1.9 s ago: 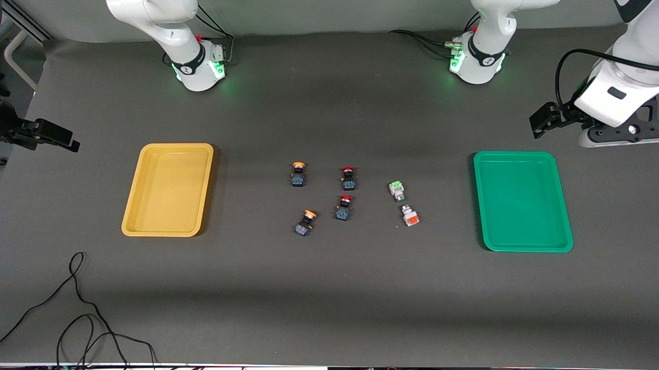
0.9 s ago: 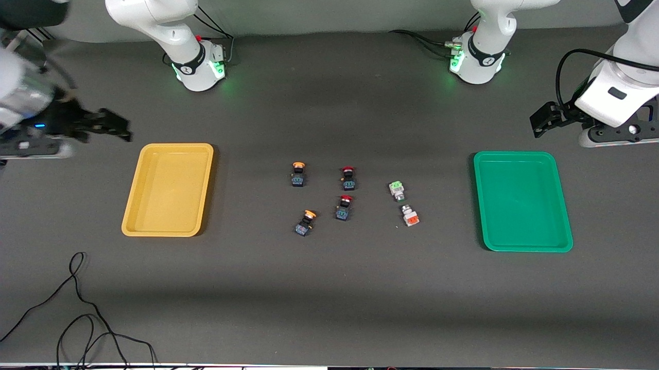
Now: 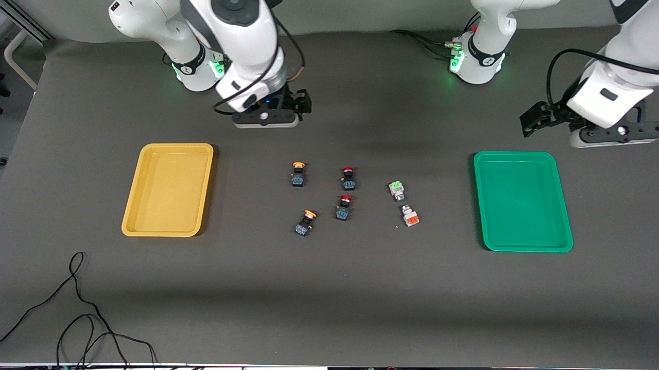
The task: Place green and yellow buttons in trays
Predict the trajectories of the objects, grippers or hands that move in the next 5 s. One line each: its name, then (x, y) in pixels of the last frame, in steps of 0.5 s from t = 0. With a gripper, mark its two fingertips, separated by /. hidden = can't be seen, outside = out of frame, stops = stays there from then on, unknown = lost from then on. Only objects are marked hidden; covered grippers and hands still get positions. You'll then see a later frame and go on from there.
yellow-capped black button: (298, 174) (298, 174) (298, 174) (298, 174) (298, 174) (295, 173) (252, 168) (169, 175) (120, 190) (133, 201) (149, 207)
white and green button: (396, 190) (396, 190) (396, 190) hidden hidden hidden hidden hidden hidden hidden (526, 192)
robot's left gripper: (526, 134)/(569, 130) (453, 157)/(491, 153) (397, 201)/(428, 196) (390, 206)/(419, 202) (386, 194)/(411, 189) (383, 188)/(407, 181) (383, 190)/(403, 185) (387, 190)/(398, 187) (401, 181)/(413, 177) (456, 182)/(469, 180) (516, 188)/(530, 187)
robot's right gripper: (263, 119)/(299, 118) (272, 139)/(304, 139) (273, 166)/(300, 165) (280, 179)/(305, 179) (290, 184)/(305, 184) (291, 184)/(302, 183) (263, 171)/(277, 171) (153, 192)/(168, 191) (104, 205)/(118, 203) (128, 212)/(140, 210) (141, 215)/(154, 213)

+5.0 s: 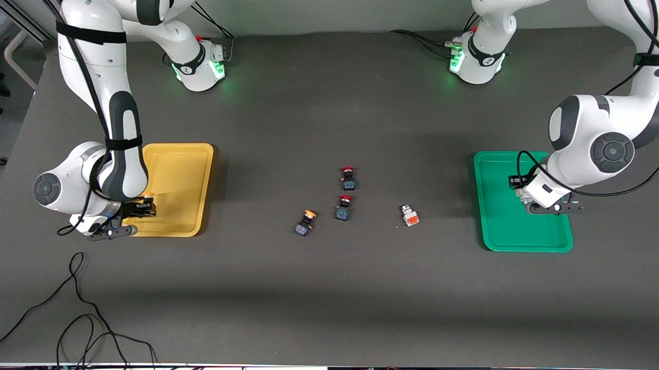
yellow-capped black button: (305, 222) (305, 222) (305, 222) (305, 222) (305, 222) (305, 222) (296, 221) (252, 216) (208, 212) (178, 207) (177, 203)
white and green button: (524, 192) (544, 195) (539, 199) (539, 199) (539, 199) (539, 199) (539, 199) (539, 199) (539, 199) (539, 199) hidden
white and orange button: (410, 215) (410, 215) (410, 215) (410, 215) (410, 215) (410, 215) hidden hidden hidden (477, 197) (507, 198)
robot's left gripper: (514, 187)/(528, 187) (538, 192)/(550, 193) (531, 195)/(547, 197) (519, 192)/(548, 194) (451, 198)/(479, 194) (398, 216)/(423, 208) (394, 225)/(418, 216) (400, 225)/(411, 221) (426, 210)/(438, 205) (476, 203)/(489, 201) (495, 200)/(508, 199)
robot's right gripper: (141, 215)/(153, 213) (124, 218)/(150, 213) (113, 217)/(144, 212) (221, 210)/(253, 210) (280, 218)/(308, 222) (285, 224)/(309, 234) (292, 227)/(308, 235) (296, 228)/(307, 233) (223, 222)/(236, 222) (167, 218)/(179, 215) (170, 210)/(183, 206)

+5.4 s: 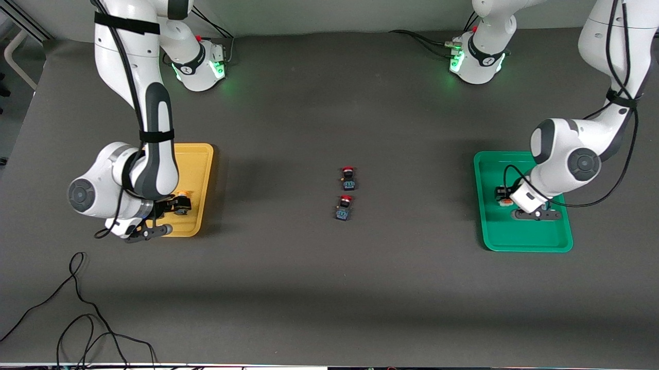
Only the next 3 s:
robot's left gripper: (499, 199)/(512, 199) (512, 193)/(542, 193) (549, 165)/(589, 164) (576, 140)/(623, 138) (570, 142)/(615, 141) stops
robot's right gripper: (163, 214)/(188, 207) (143, 228)/(171, 220) (120, 209)/(154, 204) (72, 174)/(110, 169) (46, 149)/(82, 146) (42, 144)/(80, 141) (42, 143)/(80, 141)

